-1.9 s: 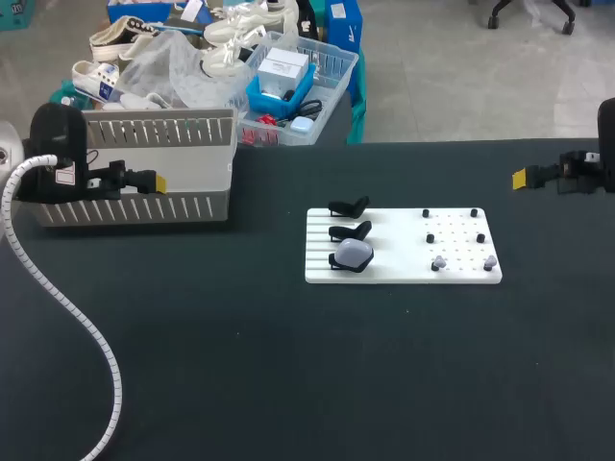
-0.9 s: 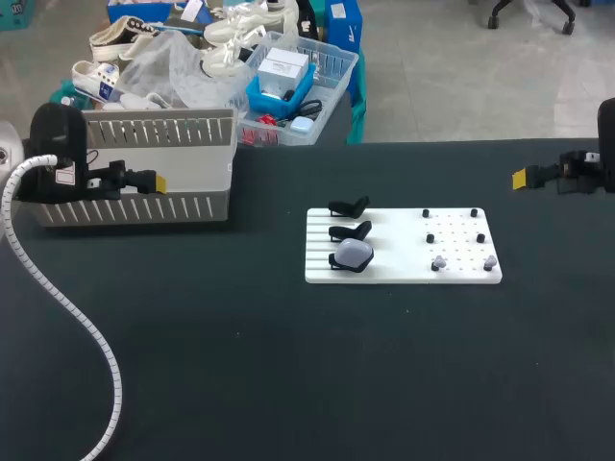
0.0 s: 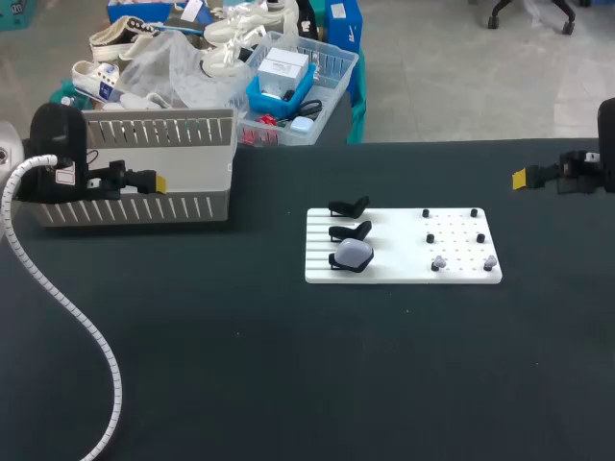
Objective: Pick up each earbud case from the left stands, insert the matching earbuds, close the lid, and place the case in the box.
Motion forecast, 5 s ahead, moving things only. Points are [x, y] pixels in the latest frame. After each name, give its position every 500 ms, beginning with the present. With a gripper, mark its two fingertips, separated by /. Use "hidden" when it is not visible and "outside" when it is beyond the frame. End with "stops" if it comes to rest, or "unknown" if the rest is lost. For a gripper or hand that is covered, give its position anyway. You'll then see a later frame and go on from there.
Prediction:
robot's left gripper: [120, 194]/[164, 188] [136, 185]/[178, 191] [183, 165]/[212, 194] [228, 162]/[242, 201] [269, 182]/[274, 221] [294, 207]/[298, 232] [303, 224]/[308, 250] [312, 239]/[315, 258] [321, 242]/[323, 264] [330, 245]/[332, 265] [338, 243]/[340, 262]

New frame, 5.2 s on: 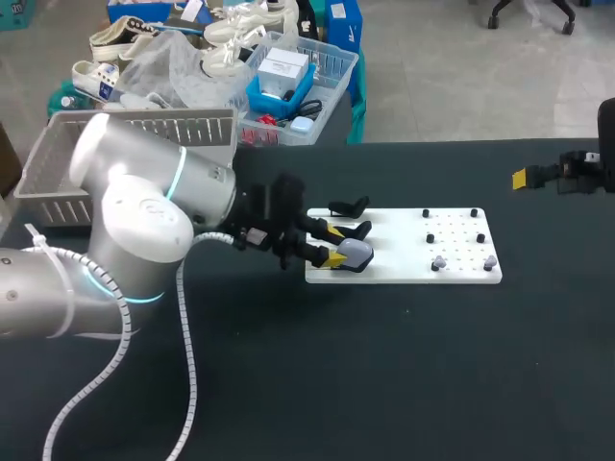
lavender earbud case: [353, 254] [353, 254] [353, 254] [351, 237] [349, 220] [341, 210] [336, 211] [335, 213] [335, 214] [341, 216] [361, 218]
robot's left gripper: [341, 243]/[342, 261] [344, 246]/[345, 261] [346, 248]/[347, 263] [347, 251]/[348, 262] [344, 221]/[345, 232] [335, 203]/[335, 215] [332, 210]/[333, 223] [329, 211]/[330, 224] [329, 211]/[331, 224] [333, 214]/[333, 228] [358, 212]/[358, 226]

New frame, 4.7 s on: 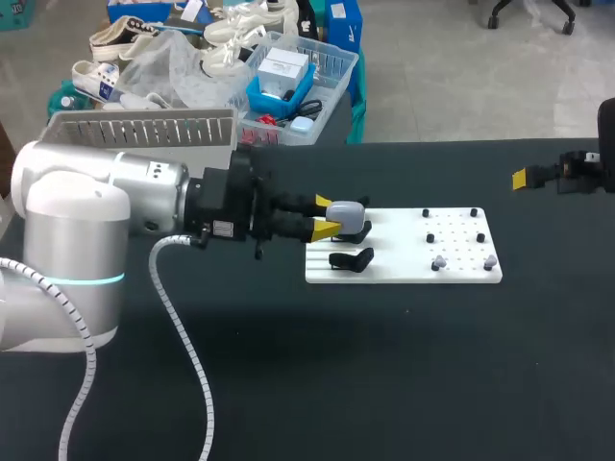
lavender earbud case: [345, 217] [371, 219] [373, 218] [374, 217] [375, 217] stops
robot's left gripper: [340, 214]/[340, 227] [366, 215]/[365, 228] stops
robot's right gripper: [517, 184]/[558, 187] [517, 184]/[558, 187] [494, 199]/[533, 193] [445, 229]/[484, 216] [409, 237]/[450, 223] [390, 240]/[432, 228] [382, 231]/[425, 221] [382, 228]/[426, 219] [385, 226]/[429, 218] [382, 219]/[426, 211] [400, 187]/[444, 174]

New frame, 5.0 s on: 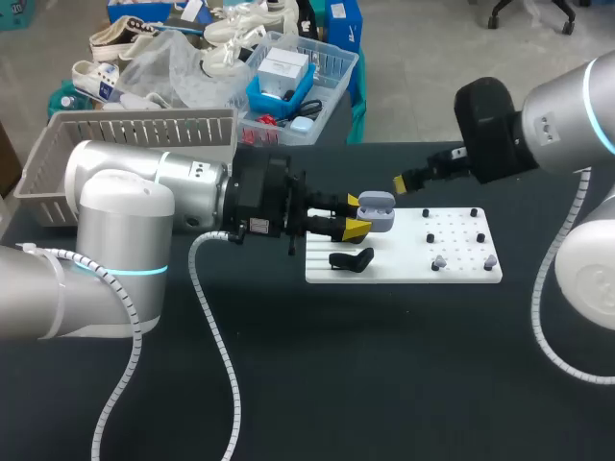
robot's right gripper: [400, 187]/[444, 174] [451, 219]/[497, 205] [479, 252]/[521, 237] [488, 267]/[521, 253] [480, 269]/[512, 253] [486, 267]/[507, 257] [488, 267]/[502, 260] [488, 261]/[496, 257] [483, 210]/[492, 205] [457, 193]/[465, 187] [426, 196]/[434, 190]

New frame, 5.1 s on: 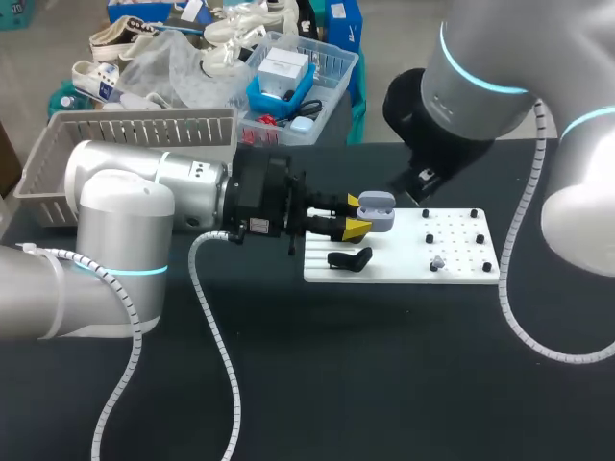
lavender earbud: hidden hidden [441, 186] [439, 188] [438, 190] [438, 191] hidden hidden [392, 203] stops
robot's right gripper: [420, 197]/[428, 191] [412, 198]/[420, 192] [435, 189]/[444, 185] [440, 196]/[450, 192] [435, 195]/[445, 191] [429, 193]/[441, 191] [407, 191]/[419, 189] [407, 189]/[418, 187] [403, 198]/[415, 197] [385, 194]/[395, 194] [392, 202]/[403, 202]

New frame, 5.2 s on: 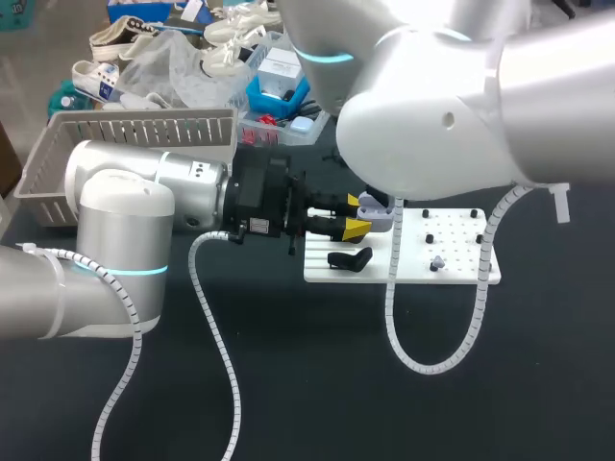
robot's right gripper: [394, 202]/[405, 202] [390, 200]/[400, 200] [387, 201]/[397, 200] [387, 206]/[398, 206] [387, 207]/[398, 207] [387, 208]/[397, 207] [385, 209]/[395, 208] [368, 207]/[397, 205] [382, 180]/[428, 184] [423, 193]/[477, 210] [439, 223]/[484, 242]

